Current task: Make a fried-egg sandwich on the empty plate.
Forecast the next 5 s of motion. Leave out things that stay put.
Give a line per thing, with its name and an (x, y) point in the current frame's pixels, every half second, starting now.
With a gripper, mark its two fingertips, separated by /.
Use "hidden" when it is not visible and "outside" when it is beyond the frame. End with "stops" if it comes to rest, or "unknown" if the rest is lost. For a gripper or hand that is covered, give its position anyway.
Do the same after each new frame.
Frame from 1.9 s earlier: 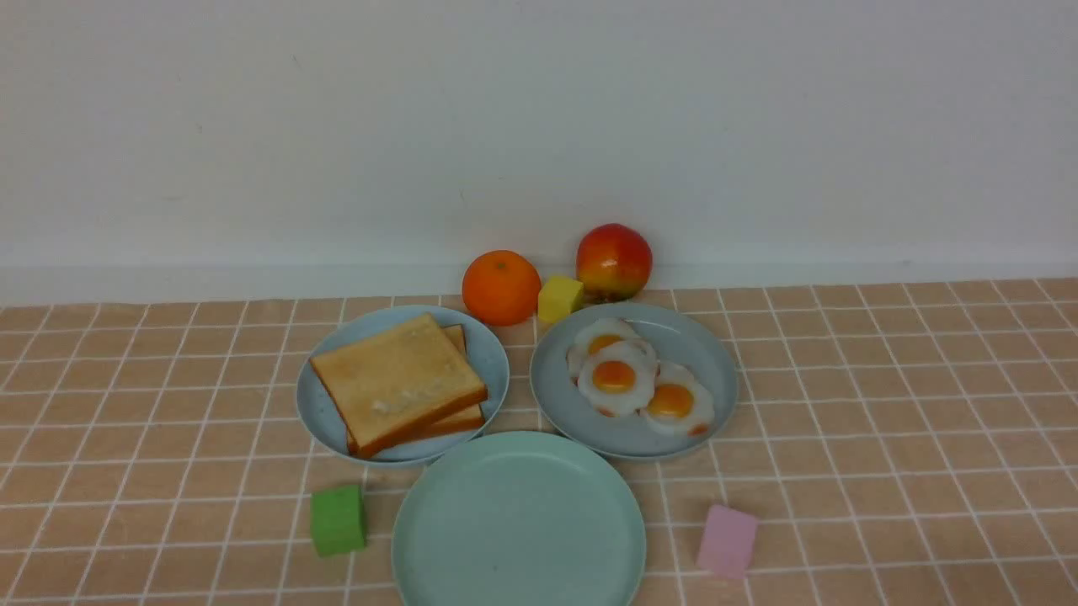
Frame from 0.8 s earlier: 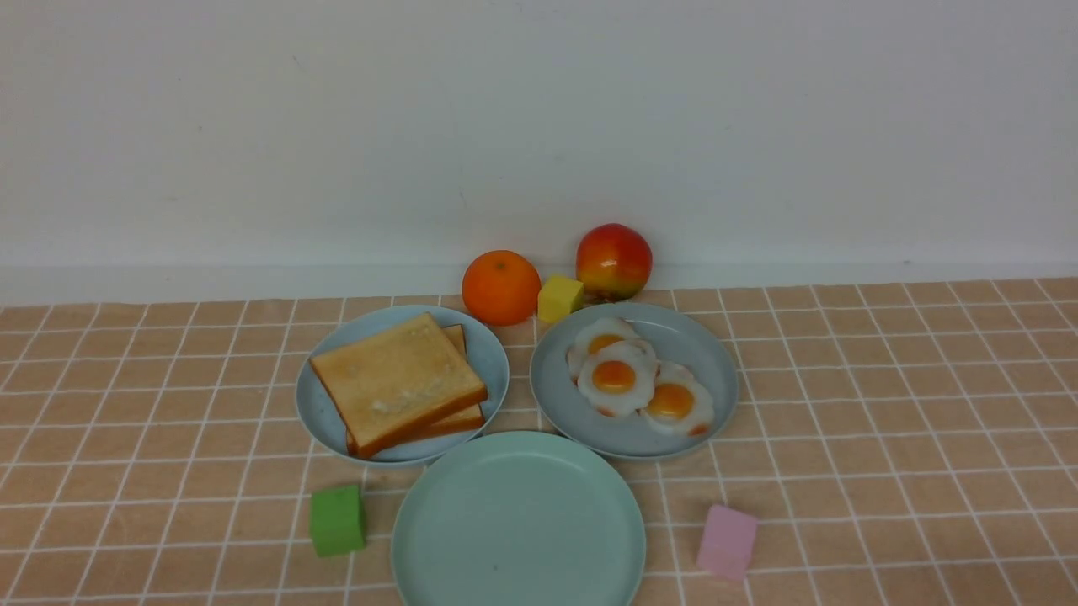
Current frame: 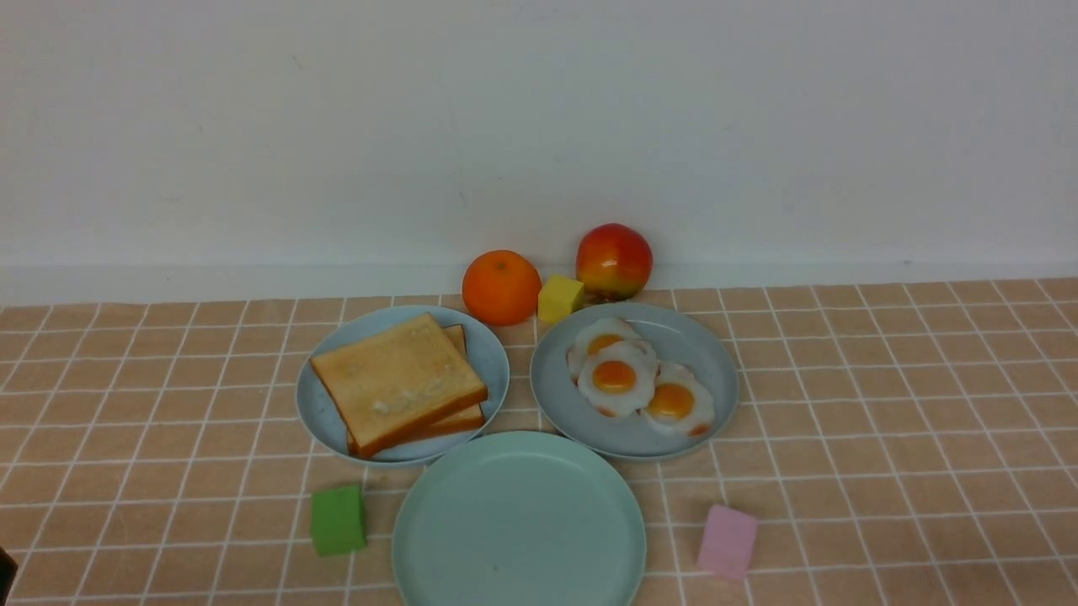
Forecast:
toast slice: (398, 382) (398, 382) (398, 382) (398, 382) (398, 382) (398, 382) (398, 382) (391, 338) (444, 405) (483, 503) (492, 545)
robot's left gripper: outside outside outside outside/(7, 284) (283, 377)/(311, 356) (316, 395)/(347, 373) (328, 405)/(351, 387) (330, 355)/(331, 354) (363, 369)/(365, 368) (411, 500)/(414, 497) (406, 488)/(435, 464)
robot's right gripper: outside outside outside outside (955, 522)/(988, 510) (922, 528)/(949, 511) (922, 533)/(949, 517) (922, 535)/(949, 519) (920, 495)/(948, 481) (921, 443)/(951, 432) (921, 444)/(951, 433)

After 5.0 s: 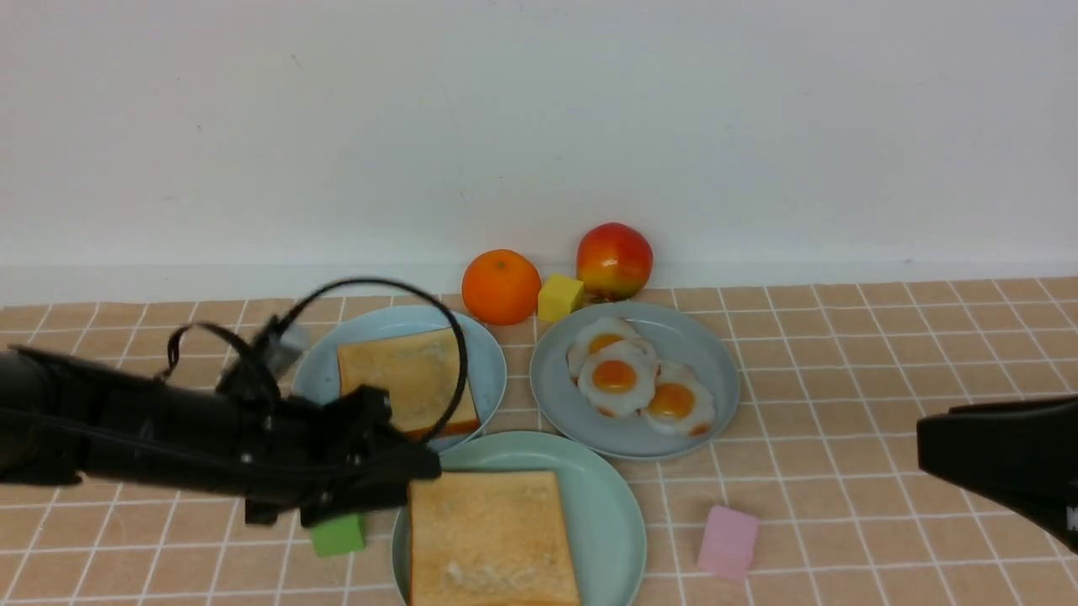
fried egg: (617, 379) (617, 379) (617, 379) (617, 379) (613, 384) (625, 359) (554, 434) (485, 520) (474, 535) stops
robot's left gripper: (406, 488)/(435, 464) (280, 283)/(321, 257) (289, 465)/(290, 465) (250, 459)/(250, 459) (241, 456)/(242, 456) (240, 456)/(242, 456) (241, 447)/(246, 448) (243, 438)/(250, 439) (285, 442)/(318, 431) (316, 385)/(377, 377) (353, 410)/(385, 406)
robot's right gripper: (921, 444)/(951, 433) (865, 410)/(903, 404) (699, 309)/(742, 312) (628, 336)/(665, 340) (633, 374)/(649, 376) (669, 337)/(673, 337) (580, 438)/(584, 438) (494, 492)/(510, 489) (579, 366)/(633, 353) (702, 365)/(739, 345) (814, 430)/(814, 430)

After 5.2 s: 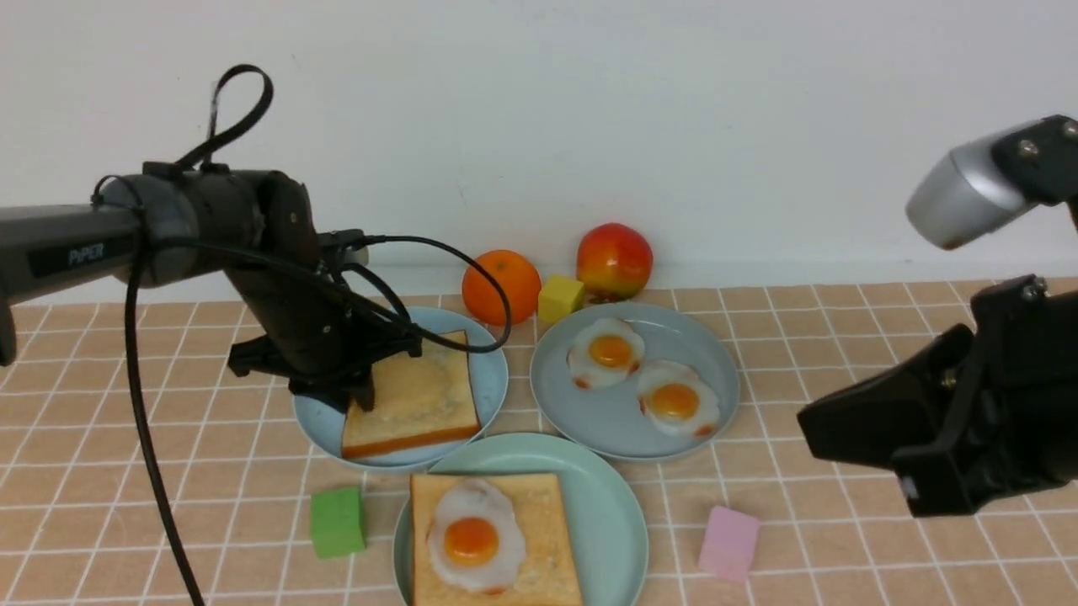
toast slice: (409, 394) (509, 419) (509, 504) (504, 524) stops
robot's left gripper: (354, 405)/(369, 404) (433, 369)/(434, 369) (440, 520)/(442, 520) (412, 523)/(452, 516) (368, 475)/(403, 473) outside outside outside outside outside outside
robot's right gripper: (813, 428)/(814, 428) (814, 433)/(815, 432) (819, 459)/(823, 456) (850, 451)/(857, 446) outside outside outside outside outside outside outside

